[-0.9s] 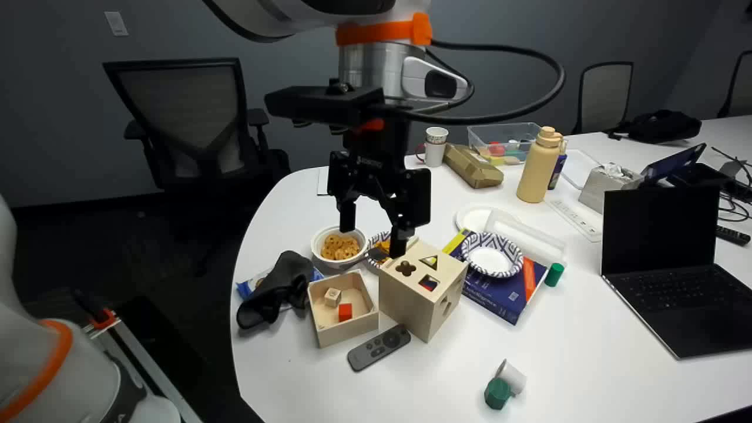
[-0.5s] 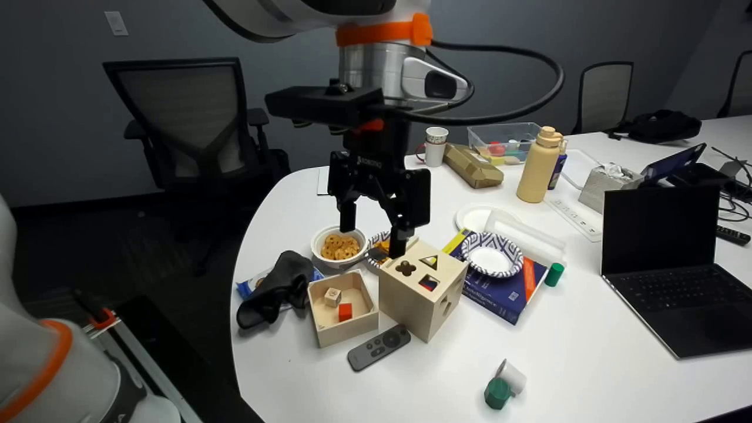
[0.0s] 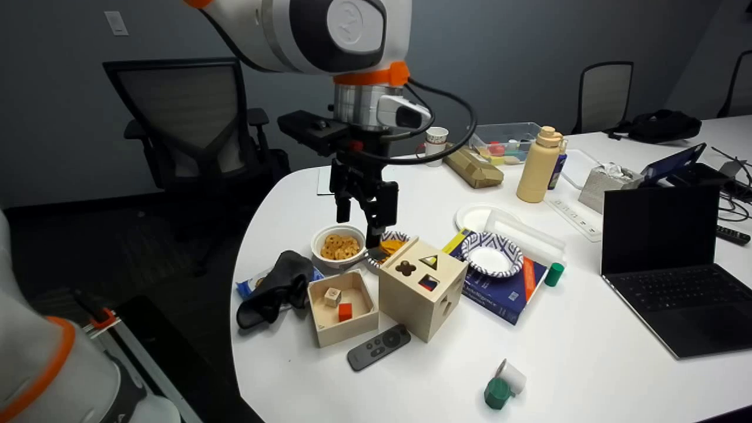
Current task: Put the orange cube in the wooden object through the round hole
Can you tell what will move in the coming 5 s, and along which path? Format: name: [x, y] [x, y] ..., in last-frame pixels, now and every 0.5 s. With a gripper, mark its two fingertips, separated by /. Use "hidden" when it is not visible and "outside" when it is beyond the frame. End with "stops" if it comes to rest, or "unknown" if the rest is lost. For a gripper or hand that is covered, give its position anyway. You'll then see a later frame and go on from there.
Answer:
orange cube: [345, 313] [345, 313] [345, 313] [345, 313] [345, 313] [345, 313] [345, 312] [344, 305] [350, 287] [369, 257] [395, 258]
gripper: [373, 247]/[345, 224] [347, 254]/[337, 231] [343, 283]/[344, 255] [335, 307]/[344, 277] [330, 315]/[341, 285] [336, 318]/[346, 289] [342, 316]/[346, 299] [343, 313]/[346, 302] [344, 292]/[344, 282] [365, 260]/[360, 251] [404, 268]/[394, 260]

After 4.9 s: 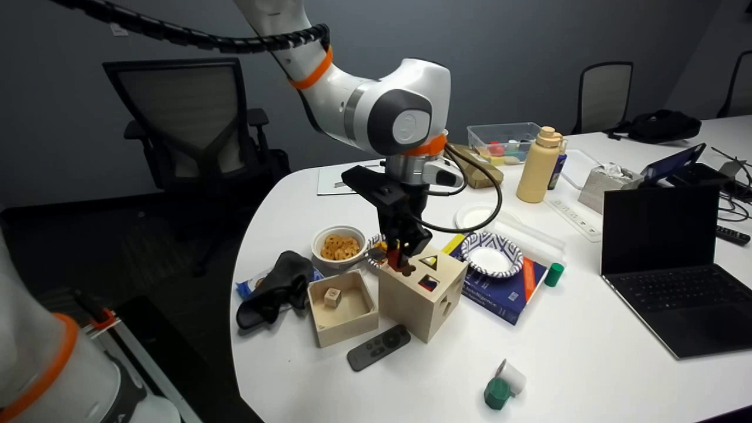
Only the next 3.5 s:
orange cube: [395, 257] [397, 261] [407, 269] [422, 275] [424, 277] [427, 280] stops
gripper: [402, 267]/[392, 258] [404, 269]/[394, 261] [415, 276]/[405, 268] [428, 281]/[417, 273] [431, 283]/[419, 275] [433, 285]/[421, 277] stops

